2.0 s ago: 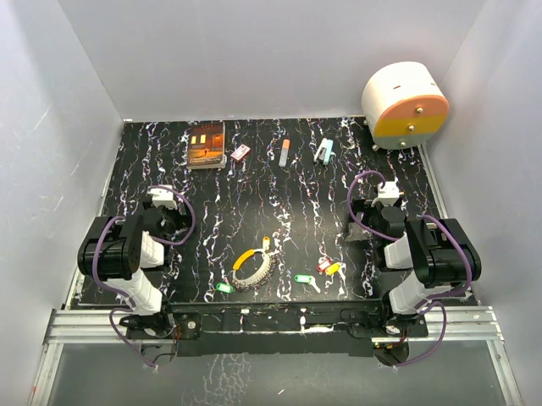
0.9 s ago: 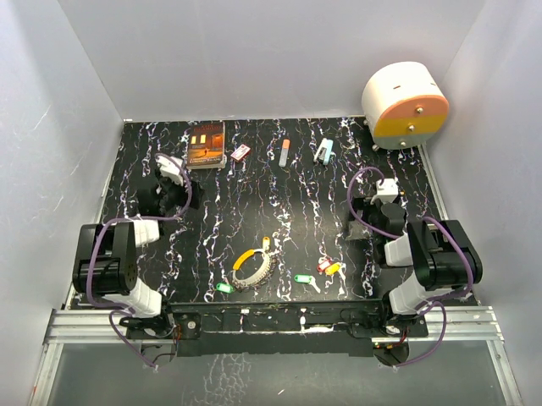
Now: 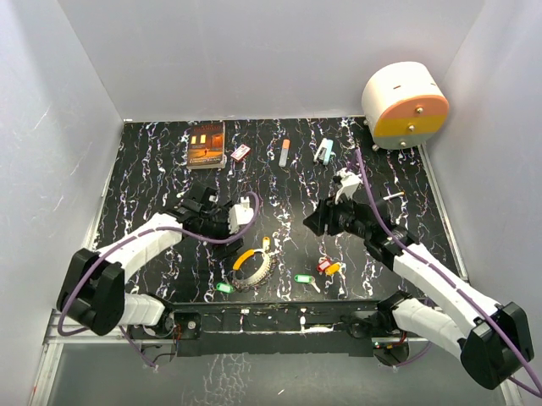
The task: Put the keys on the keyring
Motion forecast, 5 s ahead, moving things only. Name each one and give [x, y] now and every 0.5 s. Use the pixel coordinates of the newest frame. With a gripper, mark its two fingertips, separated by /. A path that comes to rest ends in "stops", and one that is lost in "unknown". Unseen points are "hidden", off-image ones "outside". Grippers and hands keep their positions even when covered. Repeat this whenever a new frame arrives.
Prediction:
large keyring with yellow grip: [252, 267] [252, 267] [252, 267] [252, 267] [253, 266] [256, 259] [254, 250] [250, 246] stops
robot's left gripper: [234, 230]/[238, 254] [239, 251]/[234, 276] [241, 263]/[231, 287] [244, 272]/[236, 291] [244, 277]/[239, 288] [245, 280]/[244, 282] [256, 263]/[255, 266] [245, 256]/[244, 264] [252, 255]/[251, 263] [255, 258]/[253, 266] [247, 264]/[245, 272]
robot's right gripper: [304, 220]/[317, 216] [305, 239]/[313, 238] [306, 245]/[313, 245] [307, 249]/[314, 249] [308, 249]/[315, 249] [308, 249]/[315, 248] [311, 248]/[319, 247] [308, 248]/[316, 247] stops

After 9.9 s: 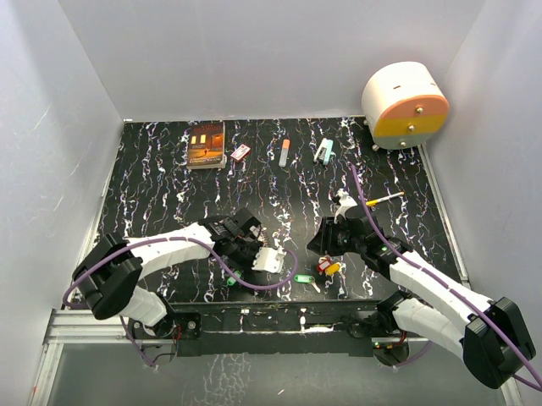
large keyring with yellow grip: [251, 245] [251, 245] [251, 245] [251, 245] [256, 245] [261, 258] [263, 248] [267, 244] stops
robot's left gripper: [251, 263]/[249, 268] [249, 266]/[248, 270] [250, 267]/[248, 271] [250, 267]/[249, 268] [258, 261]/[257, 262] [265, 254]/[264, 255] [263, 234]/[263, 235] [264, 228]/[264, 229] [270, 221]/[270, 222] stops
robot's right gripper: [308, 245]/[316, 244] [310, 247]/[318, 246] [310, 247]/[318, 246] [311, 246]/[319, 246] [312, 247]/[321, 247] [306, 242]/[315, 241] [305, 241]/[311, 241] [314, 261]/[320, 262] [326, 251]/[336, 253] [325, 249]/[334, 251] [324, 257]/[333, 259]

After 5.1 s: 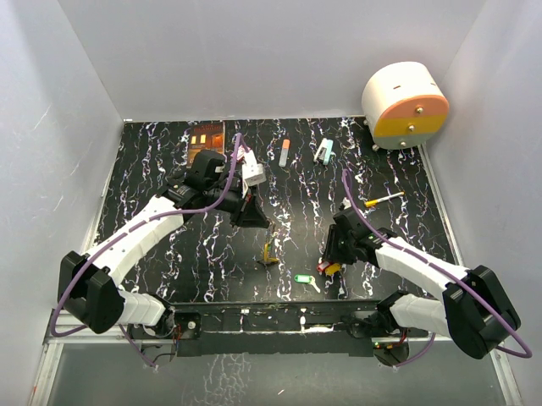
large keyring with yellow grip: [269, 245] [266, 246] [264, 246] [260, 243] stops
key with red tag: [324, 265] [321, 256] [318, 248] [299, 239] [281, 233] [263, 232] [263, 226] stops
robot's left gripper: [269, 224]/[269, 225] [268, 224]/[268, 225] [262, 229]/[262, 230] [258, 218]/[258, 219] stops
robot's right gripper: [324, 257]/[332, 259] [326, 256]/[329, 257] [323, 241]/[324, 241] [300, 236]/[301, 236] [282, 223]/[283, 223] [262, 224]/[263, 223] [260, 217]/[261, 216] [261, 217]/[262, 217] [262, 216]/[263, 216] stops

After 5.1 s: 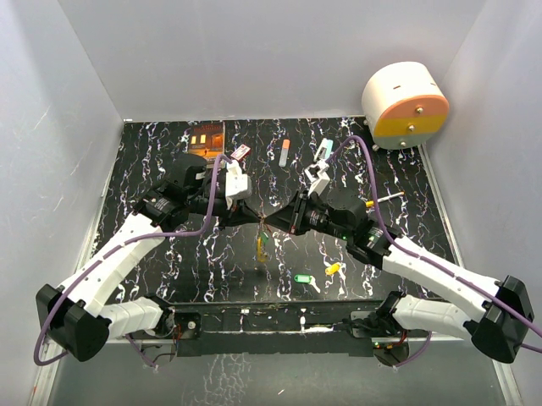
large keyring with yellow grip: [261, 241] [263, 242] [269, 241] [274, 239] [273, 238] [272, 238] [275, 237] [275, 237] [273, 237] [276, 241] [272, 244]
key with red tag: [266, 228] [268, 231] [274, 230] [279, 229] [279, 227] [280, 225] [280, 223] [280, 222] [280, 223] [279, 226] [281, 235]
robot's left gripper: [261, 219]/[261, 220] [263, 223]/[263, 224] [269, 227]/[269, 228] [274, 220]/[274, 221] [274, 216]/[274, 217] [274, 215]/[274, 216] [274, 214]/[274, 215] [274, 213]/[274, 214] [274, 213]/[274, 214] [273, 216]/[274, 219] [272, 218]/[272, 221]
robot's right gripper: [266, 218]/[267, 218] [272, 219]/[277, 217] [275, 223]/[280, 218] [281, 225]/[285, 218] [278, 213]/[282, 206] [273, 209]/[276, 204] [270, 209]/[273, 204] [269, 206]/[270, 204] [268, 205]/[269, 203] [269, 209]/[270, 207] [276, 220]/[278, 220]

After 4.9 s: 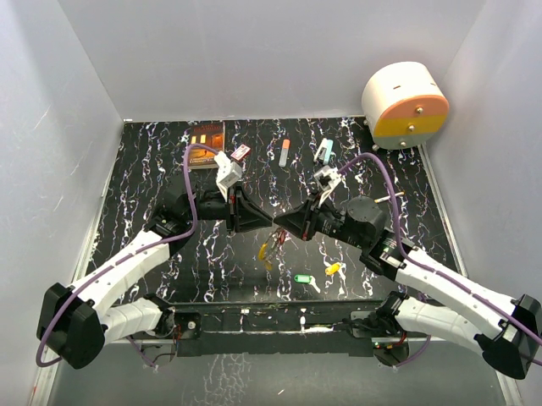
large keyring with yellow grip: [272, 245] [274, 238] [277, 229] [278, 223] [280, 218] [280, 216] [278, 217] [276, 219] [274, 220] stops
key with red tag: [281, 236] [282, 230] [284, 223] [285, 217] [286, 212] [286, 209] [281, 214] [279, 211] [277, 215] stops
robot's left gripper: [272, 219]/[273, 222] [270, 215]/[270, 218] [268, 210]/[269, 213] [277, 214]/[278, 216] [276, 205]/[278, 209] [280, 209]/[282, 214] [275, 197]/[278, 208] [279, 208]/[281, 215] [277, 211]/[278, 215] [275, 204]/[277, 211] [275, 208]/[276, 210]
robot's right gripper: [275, 217]/[276, 217] [281, 216]/[283, 215] [284, 204]/[286, 205] [284, 190]/[286, 191] [284, 192]/[285, 194] [284, 195]/[285, 197] [283, 197]/[284, 198] [282, 197]/[283, 199] [280, 198]/[281, 200] stops

